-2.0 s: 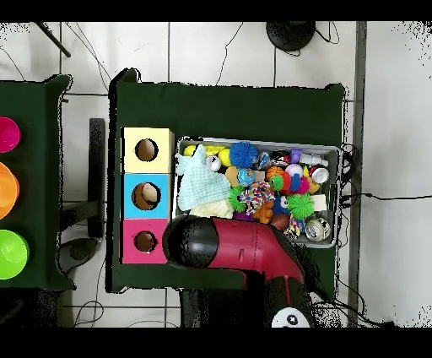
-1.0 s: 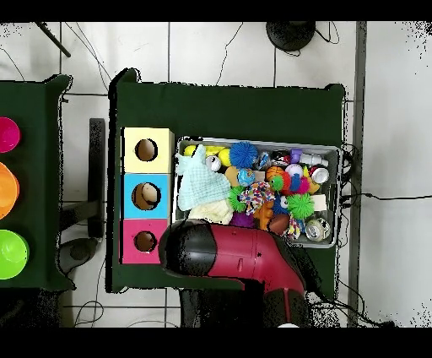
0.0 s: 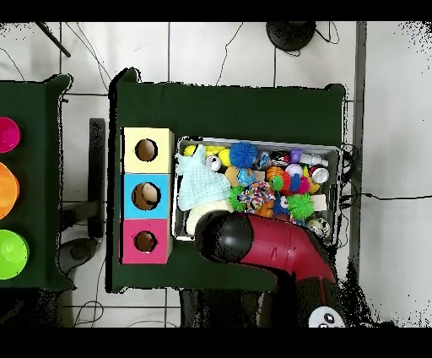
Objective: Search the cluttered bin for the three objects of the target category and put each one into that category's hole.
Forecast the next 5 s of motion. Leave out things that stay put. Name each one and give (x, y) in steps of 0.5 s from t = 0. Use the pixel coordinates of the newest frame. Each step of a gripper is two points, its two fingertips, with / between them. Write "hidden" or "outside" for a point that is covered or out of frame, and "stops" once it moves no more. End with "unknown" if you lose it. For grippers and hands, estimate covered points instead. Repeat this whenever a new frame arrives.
gripper: (223, 224)/(237, 228) (237, 214)/(251, 218) (247, 200)/(260, 204) (260, 187)/(273, 191) (276, 173)/(289, 177) (280, 163)/(294, 167) (283, 160)/(297, 163) (287, 159)/(300, 163) (296, 162)/(309, 167) (296, 166)/(309, 171) (296, 172)/(309, 175)

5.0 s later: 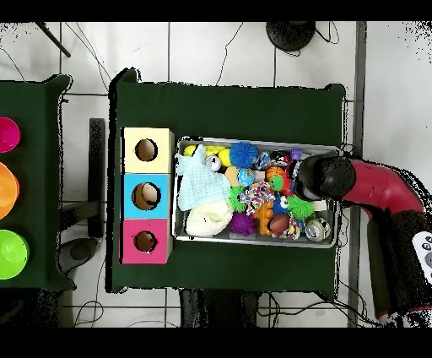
multicoloured spiky caterpillar toy: (289, 183) (289, 183) (289, 184) (291, 185) (298, 184) (295, 183) (294, 182) (293, 184) (293, 184) (288, 186) (281, 190)
gripper: (296, 171)/(309, 175) (293, 176)/(306, 180) (291, 180)/(303, 183) (294, 183)/(307, 186) (301, 186)/(313, 190) (298, 184)/(310, 187) (298, 183)/(310, 187) (303, 184)/(303, 184) (304, 183)/(304, 183) (298, 189)/(298, 189) (279, 201)/(279, 201)

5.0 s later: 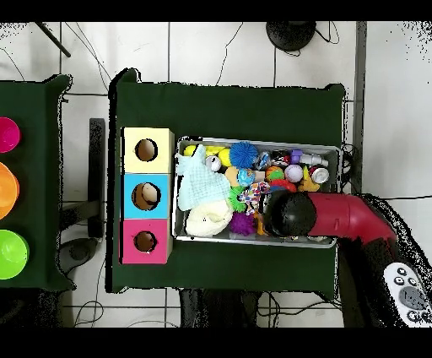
gripper: (279, 201)/(279, 201) (272, 210)/(272, 210) (269, 209)/(283, 210) (273, 208)/(286, 210) (287, 197)/(300, 200) (295, 187)/(308, 190) (299, 182)/(311, 185) (304, 179)/(316, 183) (308, 183)/(320, 187) (312, 186)/(323, 190) (310, 186)/(321, 190)

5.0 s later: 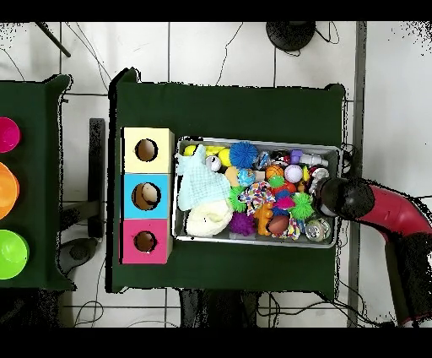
gripper: (309, 186)/(321, 190) (303, 186)/(314, 190) (303, 188)/(314, 192) (304, 189)/(313, 192) (308, 191)/(309, 191) (309, 192)/(310, 192) (311, 188)/(312, 188) (310, 183)/(312, 184) (300, 187)/(302, 187) (281, 193)/(282, 193) (262, 201)/(263, 201)

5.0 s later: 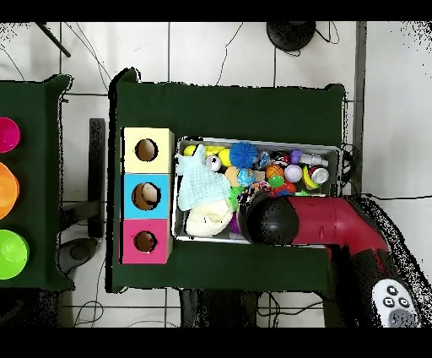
small orange plush animal: hidden hidden hidden hidden hidden (179, 228) (174, 231) (168, 234) (162, 237) (157, 238) (152, 235)
gripper: (261, 201)/(263, 201) (244, 210)/(246, 210) (230, 214)/(232, 214) (220, 217)/(222, 217) (202, 218)/(204, 218) (187, 229)/(188, 229) (182, 233)/(184, 233) (176, 237)/(177, 237) (168, 240)/(170, 240) (162, 240)/(164, 240) (156, 236)/(158, 236)

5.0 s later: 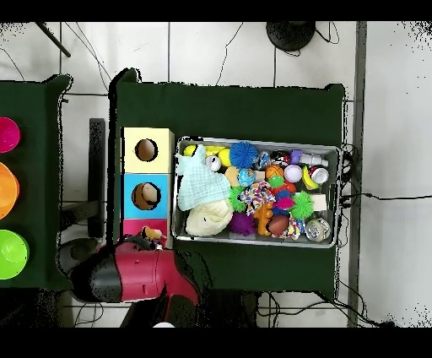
small orange plush animal: (152, 235) (149, 234) (148, 235) (147, 237) (148, 239) (152, 240) (160, 243) (167, 241) (165, 243) (160, 242) (159, 242)
gripper: (156, 236)/(158, 236) (152, 235)/(154, 235) (152, 235)/(153, 236) (150, 237)/(153, 238) (147, 240)/(160, 244) (150, 240)/(163, 244) (158, 246)/(172, 252) (168, 243)/(182, 248) (166, 244)/(180, 249) (157, 244)/(172, 248) (157, 244)/(170, 248)

